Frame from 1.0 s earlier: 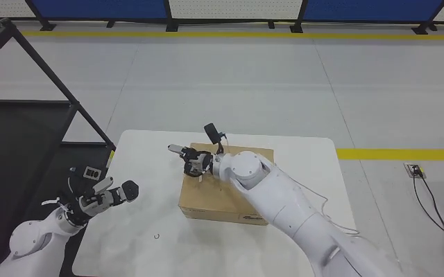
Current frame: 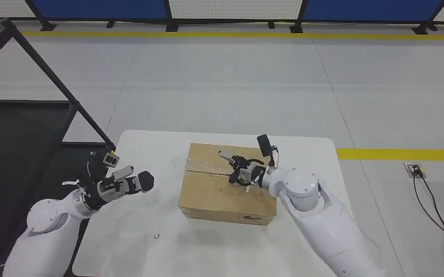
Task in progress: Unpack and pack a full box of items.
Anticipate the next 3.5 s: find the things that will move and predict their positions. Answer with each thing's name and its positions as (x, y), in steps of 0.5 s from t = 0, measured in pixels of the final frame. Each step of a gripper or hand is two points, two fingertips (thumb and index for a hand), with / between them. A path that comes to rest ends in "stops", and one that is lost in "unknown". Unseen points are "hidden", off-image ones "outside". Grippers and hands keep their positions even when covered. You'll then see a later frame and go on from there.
robot's left gripper: (154, 179)/(129, 168) (159, 177)/(137, 166) (163, 176)/(142, 163) (160, 171)/(141, 159) (164, 162)/(150, 150) (178, 163)/(173, 146) (185, 166)/(182, 149) (177, 162)/(172, 146)
robot's right gripper: (220, 151)/(234, 177) (256, 149)/(263, 176) (276, 152)/(277, 178) (281, 152)/(281, 179) (288, 149)/(282, 175) (292, 153)/(286, 179) (296, 155)/(288, 181) (303, 155)/(294, 181)

